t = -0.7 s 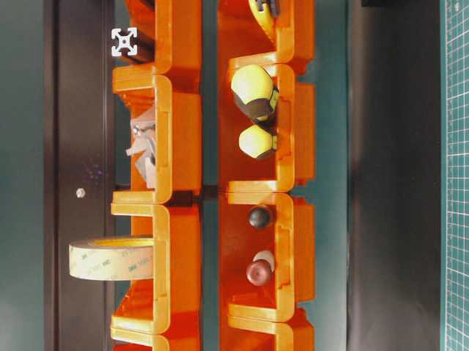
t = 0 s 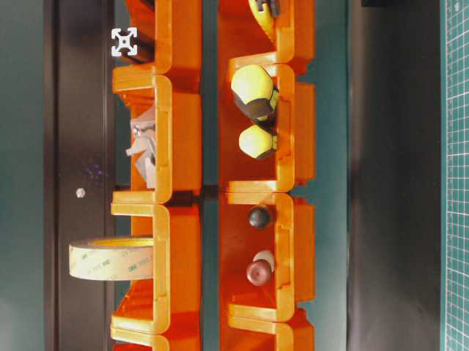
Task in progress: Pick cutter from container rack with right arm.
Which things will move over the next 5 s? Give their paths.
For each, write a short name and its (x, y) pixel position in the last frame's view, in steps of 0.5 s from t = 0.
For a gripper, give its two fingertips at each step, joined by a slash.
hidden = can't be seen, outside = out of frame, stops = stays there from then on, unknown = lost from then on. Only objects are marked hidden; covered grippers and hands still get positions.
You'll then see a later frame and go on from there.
yellow utility cutter: (267, 13) (267, 13) (267, 13) (267, 13) (267, 13) (267, 13) (267, 13) (268, 14) (264, 14) (251, 14) (218, 13)
black robot gripper: outside outside outside outside outside outside outside outside (238, 5)/(270, 7) (213, 2)/(247, 7) (198, 0)/(233, 7)

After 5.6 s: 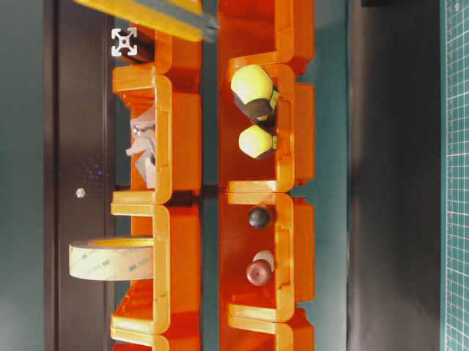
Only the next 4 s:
yellow utility cutter: (141, 7) (114, 22) (257, 118) (434, 182) hidden hidden hidden hidden hidden
black robot gripper: outside outside (156, 105)/(205, 97) (368, 189)/(407, 171) outside outside outside outside (277, 119)/(323, 95)

